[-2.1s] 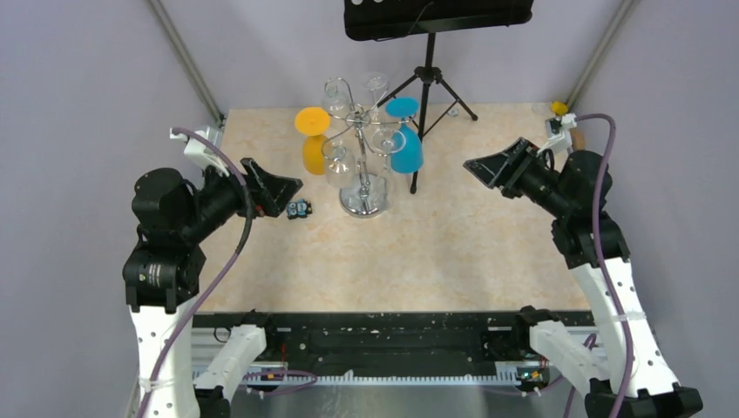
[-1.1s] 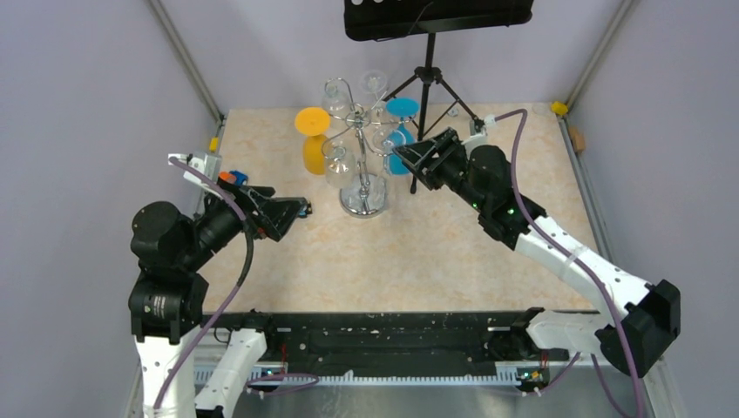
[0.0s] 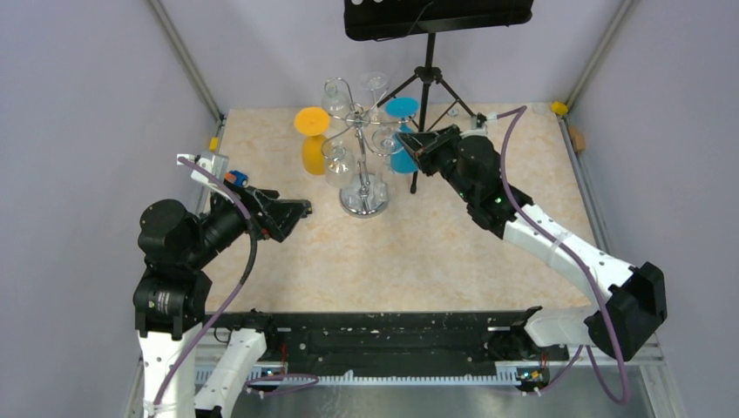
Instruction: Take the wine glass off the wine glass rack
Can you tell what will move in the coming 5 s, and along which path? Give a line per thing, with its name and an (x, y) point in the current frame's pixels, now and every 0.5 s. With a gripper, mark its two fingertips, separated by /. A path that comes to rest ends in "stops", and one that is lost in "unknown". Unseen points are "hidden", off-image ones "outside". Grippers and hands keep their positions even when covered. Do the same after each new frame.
clear champagne flute: (383, 166) (382, 166) (379, 166) (385, 164) (403, 175) (413, 198) (408, 217) (397, 226) (393, 227) (389, 216) (378, 178)
robot's left gripper: (280, 189)/(308, 198) (279, 188)/(307, 197) (276, 187)/(305, 194) (275, 187)/(305, 195) (284, 189)/(311, 200) (307, 186)/(326, 200) (371, 194)/(378, 227) (400, 202)/(400, 236) (411, 217)/(410, 230) (409, 209)/(409, 209) (377, 146)/(378, 146)
robot's right gripper: (399, 136)/(399, 136) (399, 139)/(399, 139) (392, 131)/(392, 131) (395, 126)/(395, 126) (418, 127)/(418, 127) (433, 168)/(433, 168) (422, 189)/(422, 189) (413, 194)/(413, 194) (409, 194)/(409, 194) (413, 183)/(413, 203) (436, 187)/(436, 198)

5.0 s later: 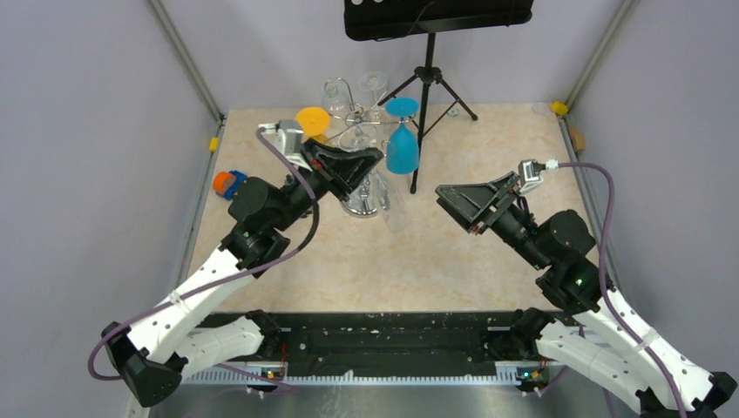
clear champagne flute: (379, 179) (372, 161) (371, 158) (371, 158) (375, 157) (384, 145) (486, 126) (531, 158) (505, 187) (486, 189) (480, 185)
robot's left gripper: (381, 151)/(381, 151) (352, 123)/(352, 123) (346, 121)/(346, 121) (349, 122)/(349, 122) (348, 127)/(349, 132) (335, 136)/(341, 153) (316, 160)/(344, 171) (302, 174)/(334, 183) (305, 180)/(335, 190) (304, 182)/(335, 194) (306, 184)/(336, 197)
robot's right gripper: (437, 187)/(437, 197) (422, 192)/(415, 199) (424, 189)/(417, 192) (417, 187)/(412, 188) (420, 184)/(420, 184) (424, 176)/(424, 176) (509, 139)/(509, 139) (526, 171)/(526, 171) (503, 190)/(503, 190) (491, 184)/(491, 184) (478, 180)/(478, 180)

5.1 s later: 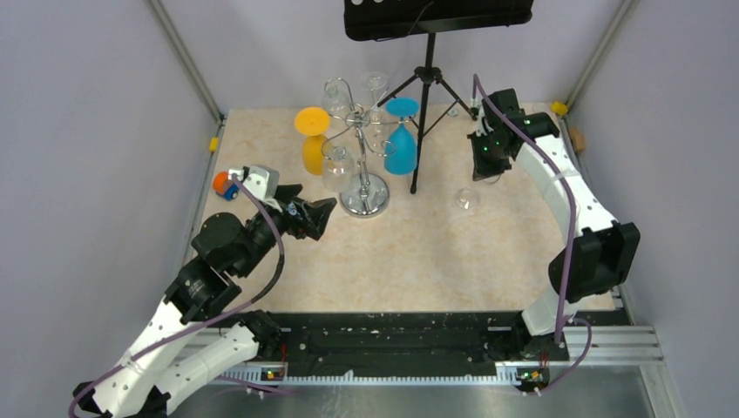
robot's left gripper: (306, 185)/(336, 198) (304, 187)/(335, 201) (307, 186)/(332, 195) (316, 164)/(341, 161) (311, 156)/(341, 147) (311, 152)/(331, 142) (325, 153)/(337, 147) (328, 157)/(335, 152) (323, 153)/(329, 148) (325, 141)/(330, 138) (324, 142)/(331, 138)
robot's right gripper: (476, 178)/(476, 178) (466, 163)/(477, 161) (462, 151)/(474, 149) (459, 169)/(471, 170) (454, 183)/(464, 183) (453, 187)/(461, 187) (453, 188)/(460, 189) (455, 190)/(462, 192) stops

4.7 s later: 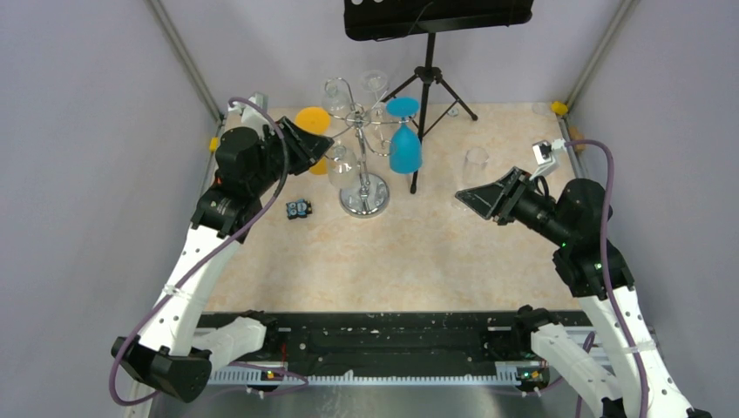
clear wide wine glass: (341, 164) (338, 167) (338, 169) (336, 169) (336, 166) (335, 161) (332, 162) (329, 163) (327, 158) (329, 157) (344, 158)
robot's left gripper: (325, 142)/(331, 138) (326, 143)/(333, 140) (334, 151)/(339, 145) (330, 149)/(332, 144) (332, 144)/(333, 139) (333, 143)/(333, 143) (327, 146)/(327, 146) (323, 143)/(323, 143) (315, 136)/(315, 136) (330, 133)/(330, 133) (341, 137)/(341, 137)

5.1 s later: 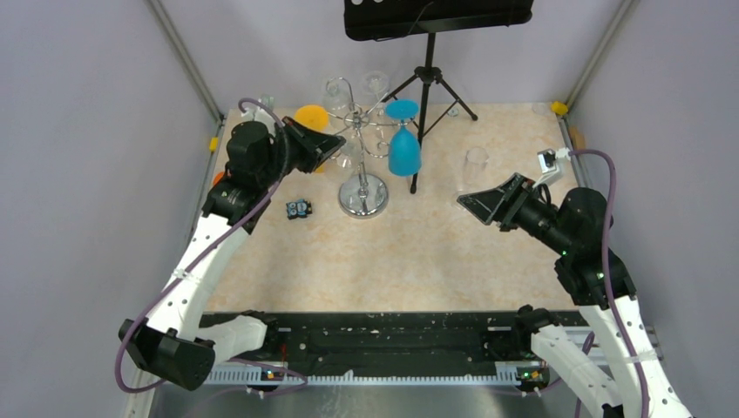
clear wide wine glass: (346, 158) (351, 178) (384, 181) (405, 185) (414, 194) (418, 199) (437, 182) (491, 173) (516, 184) (513, 195) (504, 197)
robot's left gripper: (343, 138)/(343, 138) (347, 156)/(347, 156) (364, 170)/(364, 170) (381, 169)/(381, 169) (381, 178)/(381, 178) (375, 181)/(374, 181) (368, 173)/(357, 172) (313, 166)/(335, 167) (295, 175)/(327, 174) (271, 174)/(309, 171) (253, 169)/(294, 162)
robot's right gripper: (459, 197)/(470, 199) (453, 202)/(465, 202) (444, 197)/(441, 195) (433, 208)/(418, 195) (451, 209)/(436, 198) (442, 215)/(441, 214) (445, 210)/(444, 209) (506, 150)/(507, 150) (516, 174)/(517, 174) (501, 198)/(502, 198) (494, 198)/(495, 198)

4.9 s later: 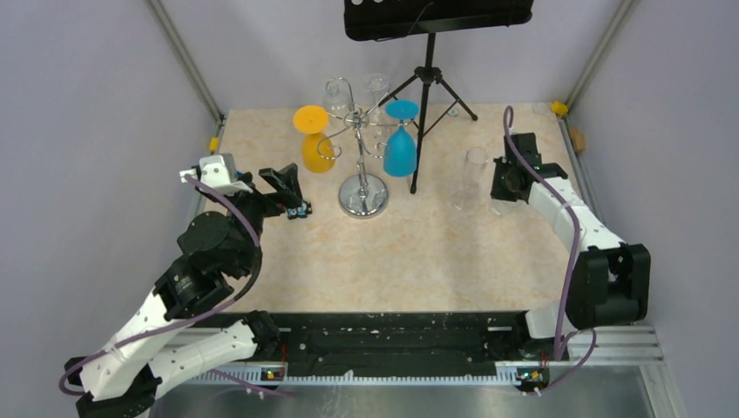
orange wine glass: (315, 140) (315, 140) (315, 140) (315, 140) (315, 140) (315, 140) (314, 139) (303, 134) (303, 126) (306, 121) (318, 124)
robot's left gripper: (255, 170)/(296, 163) (253, 168)/(295, 161) (257, 168)/(298, 161) (253, 160)/(292, 147) (273, 133)/(300, 118) (289, 135)/(300, 127) (295, 132)/(307, 123) (300, 122)/(300, 122) (300, 113)/(300, 113) (295, 106)/(295, 106) (310, 112)/(310, 112)
robot's right gripper: (496, 195)/(497, 195) (494, 194)/(495, 194) (495, 181)/(499, 181) (498, 174)/(507, 176) (517, 160)/(531, 164) (493, 178)/(503, 181) (488, 182)/(497, 185) stops

